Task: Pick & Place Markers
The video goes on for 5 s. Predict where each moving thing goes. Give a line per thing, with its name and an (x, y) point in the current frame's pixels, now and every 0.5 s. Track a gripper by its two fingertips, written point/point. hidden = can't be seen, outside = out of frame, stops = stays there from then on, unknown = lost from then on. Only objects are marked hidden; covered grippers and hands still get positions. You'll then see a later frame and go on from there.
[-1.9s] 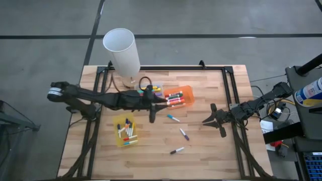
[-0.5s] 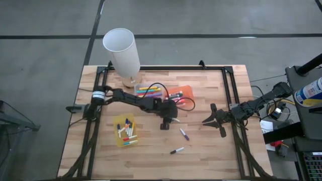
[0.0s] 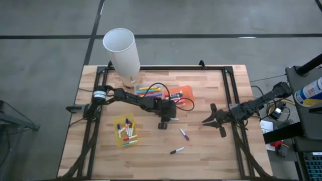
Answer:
white marker with teal cap: (172, 119) (171, 116) (143, 121) (132, 124) (125, 128) (123, 130) stops
robot's left gripper: (170, 118)/(170, 120) (170, 117)/(170, 117) (142, 122)/(142, 123) (125, 125)/(125, 126) (125, 125)/(127, 127) (129, 123)/(131, 127) (132, 122)/(134, 125) (133, 122)/(135, 126) (135, 122)/(137, 126) stops
robot's right gripper: (203, 125)/(202, 123) (203, 125)/(202, 123) (203, 125)/(202, 123) (203, 125)/(202, 123) (203, 125)/(202, 123) (203, 115)/(203, 114) (205, 102)/(204, 102) (183, 127)/(183, 126) (184, 136)/(188, 132) (184, 137)/(188, 133) (185, 139)/(185, 138)

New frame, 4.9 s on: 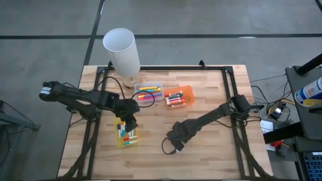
white marker with purple cap: hidden hidden hidden hidden (152, 130) (150, 130) (141, 130) (135, 129) (129, 127) (125, 126) (125, 126)
robot's left gripper: (136, 122)/(138, 126) (136, 122)/(138, 126) (144, 121)/(145, 126) (148, 121)/(148, 125) (149, 122)/(149, 126) (149, 124)/(149, 125) (139, 127)/(139, 127) (127, 124)/(127, 125) (128, 122)/(129, 124) stops
robot's right gripper: (185, 139)/(186, 138) (182, 136)/(182, 135) (164, 137)/(165, 137) (152, 133)/(153, 132) (151, 131)/(151, 130) (150, 130)/(151, 129) (153, 134)/(155, 129) (154, 134)/(156, 130) (155, 138)/(156, 134) (175, 150)/(175, 146) (180, 151)/(179, 147)

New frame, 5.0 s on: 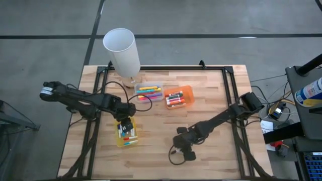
white marker with black cap: (177, 150) (178, 151) (169, 146) (152, 130) (147, 121) (142, 111) (140, 97) (138, 98) (143, 99) (142, 102) hidden
robot's left gripper: (129, 122)/(130, 124) (130, 122)/(130, 124) (130, 123)/(131, 124) (134, 121)/(135, 123) (139, 116)/(139, 118) (135, 108)/(133, 110) (134, 106)/(133, 108) (135, 96)/(135, 99) (138, 100)/(138, 103) (140, 107)/(139, 109) (134, 119)/(133, 121)
robot's right gripper: (180, 151)/(179, 147) (183, 151)/(182, 147) (173, 147)/(173, 146) (157, 134)/(157, 133) (149, 123)/(149, 123) (145, 115)/(145, 114) (144, 101)/(144, 101) (140, 103)/(140, 103) (140, 105)/(140, 105) (139, 106)/(139, 105) (131, 115)/(131, 115)

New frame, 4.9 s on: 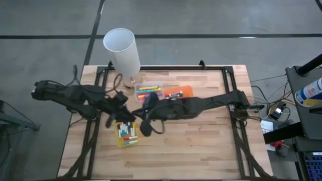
white marker with black cap: hidden hidden hidden hidden hidden hidden (163, 118) (159, 95) (155, 93) (149, 97) (142, 104)
robot's left gripper: (135, 118)/(134, 120) (135, 120)/(134, 122) (137, 117)/(137, 119) (136, 118)/(136, 120) (137, 118)/(136, 120) (137, 118)/(136, 120) (138, 114)/(138, 116) (142, 106)/(142, 108) (145, 94)/(144, 97) (147, 94)/(147, 97) (147, 95)/(147, 96)
robot's right gripper: (133, 111)/(133, 111) (147, 122)/(147, 121) (161, 130)/(163, 125) (167, 127)/(165, 122) (169, 124)/(168, 121) (169, 124)/(168, 123) (165, 120)/(165, 119) (162, 101)/(162, 100) (157, 99)/(157, 99) (150, 102)/(151, 102) (149, 104)/(150, 103)

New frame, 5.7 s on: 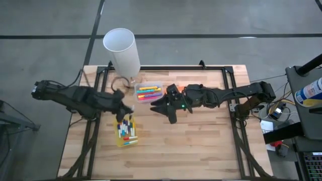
white marker with black cap: (131, 113) (127, 127) (128, 134) stops
robot's left gripper: (133, 110)/(134, 111) (125, 123)/(127, 125) (131, 123)/(132, 126) (138, 110)/(138, 110) (121, 99)/(121, 99) (117, 101)/(117, 101) (112, 103)/(112, 103) (117, 110)/(117, 110) (123, 113)/(123, 113) stops
robot's right gripper: (150, 109)/(151, 105) (150, 106)/(151, 102) (151, 106)/(151, 103) (155, 104)/(155, 103) (180, 97)/(180, 97) (196, 99)/(196, 99) (203, 103)/(203, 102) (201, 107)/(201, 107) stops

